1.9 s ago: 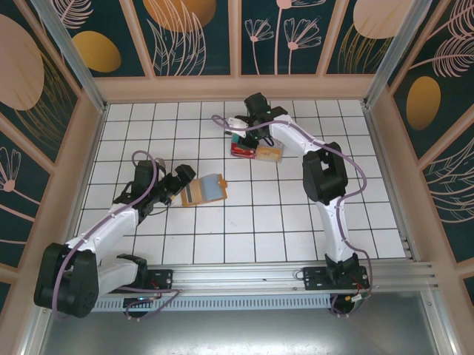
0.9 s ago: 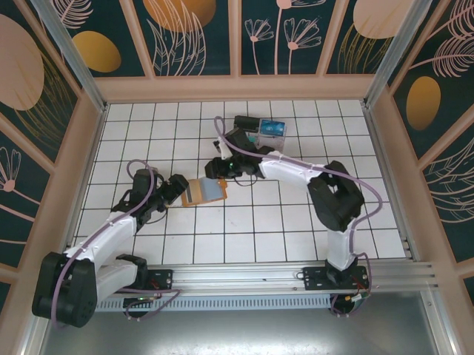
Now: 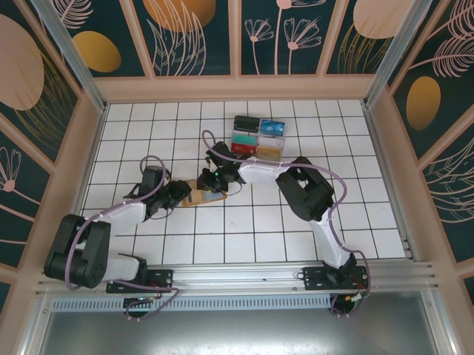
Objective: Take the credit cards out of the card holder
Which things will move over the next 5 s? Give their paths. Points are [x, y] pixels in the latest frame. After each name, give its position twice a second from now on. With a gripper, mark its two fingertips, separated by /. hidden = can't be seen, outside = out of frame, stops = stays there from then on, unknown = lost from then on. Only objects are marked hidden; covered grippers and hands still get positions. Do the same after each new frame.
robot's right gripper: [199, 189]/[203, 190] [199, 189]/[203, 190] [198, 189]/[201, 190] [197, 189]/[200, 190] [201, 191]/[202, 191] [206, 190]/[207, 190] [208, 191]/[208, 191] [209, 188]/[211, 189] stops

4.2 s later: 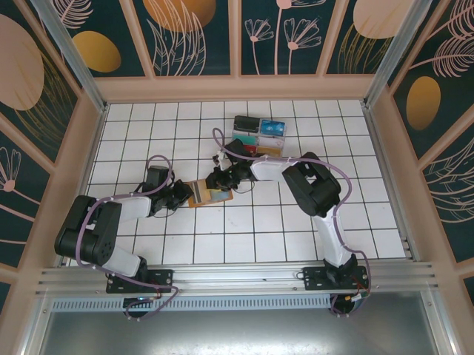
gold card with black stripe: [201, 191] [202, 190] [210, 185] [218, 170] [211, 157] [209, 153] [210, 149] [236, 132] [286, 115] [277, 137] [269, 151]
robot's left gripper: [191, 194]/[192, 193] [191, 194]/[192, 192] [191, 194]/[192, 192] [192, 175]/[199, 169] [202, 158]/[205, 152] [204, 150]/[204, 150] [204, 149]/[204, 148] [189, 153]/[201, 141] [170, 165]/[189, 152] [172, 166]/[190, 153] [175, 170]/[193, 157]
robot's right gripper: [206, 189]/[209, 189] [206, 188]/[208, 188] [218, 183]/[219, 183] [226, 166]/[227, 166] [217, 153]/[217, 153] [216, 150]/[216, 152] [212, 148]/[212, 149] [238, 130]/[239, 130] [288, 114]/[289, 114] [281, 142]/[281, 142] [270, 146]/[270, 146]

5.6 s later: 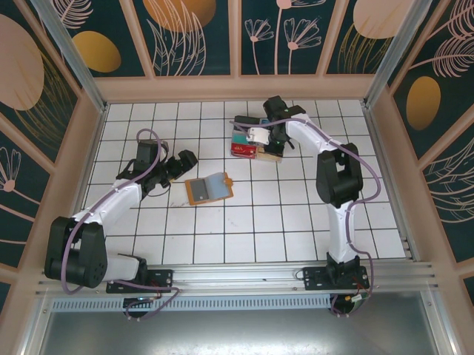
black card: [199, 190] [199, 190] [199, 190] [199, 190] [199, 190] [199, 190] [201, 189] [202, 189] [202, 188] [204, 188] [209, 188]
robot's left gripper: [177, 174]/[194, 160] [177, 176]/[195, 163] [175, 180]/[192, 166] [170, 183]/[187, 169] [166, 187]/[183, 171] [161, 190]/[179, 174] [175, 188]/[187, 177] [189, 191]/[196, 184] [191, 195]/[198, 188] [199, 190]/[203, 185] [211, 184]/[214, 180]
robot's right gripper: [269, 151]/[269, 151] [268, 153]/[269, 149] [264, 138]/[269, 128] [244, 146]/[257, 139] [208, 181]/[224, 175] [201, 189]/[216, 184] [207, 188]/[217, 184] [209, 186]/[217, 184] [209, 186]/[216, 184] [211, 185]/[218, 185] [216, 167]/[223, 168]

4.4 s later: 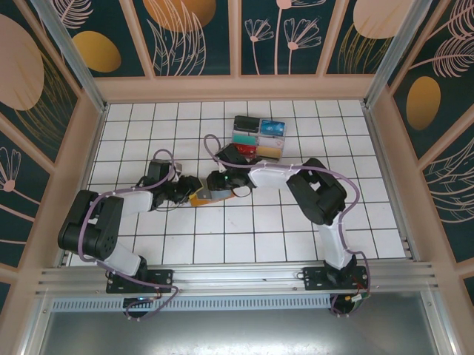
black card: [203, 188] [208, 188] [213, 188] [217, 188] [217, 188] [217, 188] [218, 188] [218, 187] [212, 188] [203, 174] [210, 159]
robot's left gripper: [198, 191]/[202, 186] [207, 184]/[211, 179] [215, 181]/[218, 177] [206, 183]/[209, 180] [208, 189]/[211, 187] [208, 191]/[212, 188] [211, 191]/[214, 188] [213, 188]/[213, 188] [207, 188]/[207, 188] [195, 176]/[195, 176] [205, 159]/[205, 159]
robot's right gripper: [210, 185]/[217, 185] [212, 169]/[219, 170] [231, 163]/[238, 164] [220, 176]/[224, 176] [223, 185]/[228, 185] [223, 186]/[228, 186] [223, 186]/[228, 186] [223, 186]/[228, 186] [224, 185]/[228, 186] [217, 168]/[228, 170] [216, 152]/[221, 155]

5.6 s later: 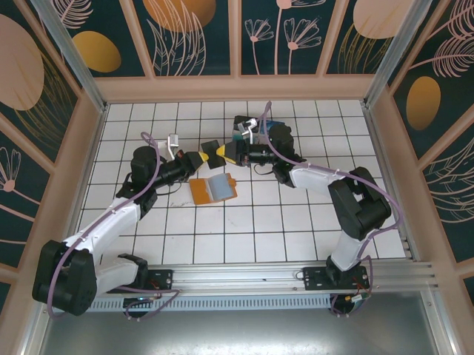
black card: [213, 155] [216, 155] [230, 137] [243, 118] [248, 116] [247, 122] stops
robot's left gripper: [207, 157]/[207, 157] [198, 167]/[205, 157] [173, 183]/[190, 168] [174, 184]/[192, 171] [180, 186]/[197, 173] [181, 190]/[198, 177] [181, 190]/[198, 177] [182, 190]/[199, 177] [180, 190]/[197, 177] [154, 171]/[175, 157] [121, 157]/[147, 143]
robot's right gripper: [217, 152]/[219, 154] [221, 153]/[221, 154] [254, 121]/[254, 121] [254, 104]/[254, 103] [252, 116]/[252, 115] [252, 120]/[252, 120] [252, 121]/[253, 120] [253, 122]/[254, 119] [250, 117]/[254, 110] [271, 101]/[284, 92] [332, 123]/[361, 130]

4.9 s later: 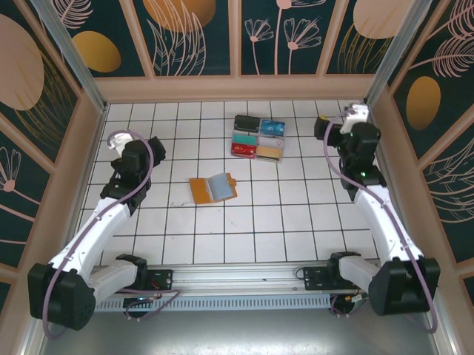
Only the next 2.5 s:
robot's left gripper: [125, 156]/[151, 142] [111, 171]/[137, 158] [119, 166]/[145, 158] stops
robot's right gripper: [323, 117]/[352, 120] [343, 156]/[368, 168] [334, 158]/[358, 167] [324, 161]/[349, 166] stops

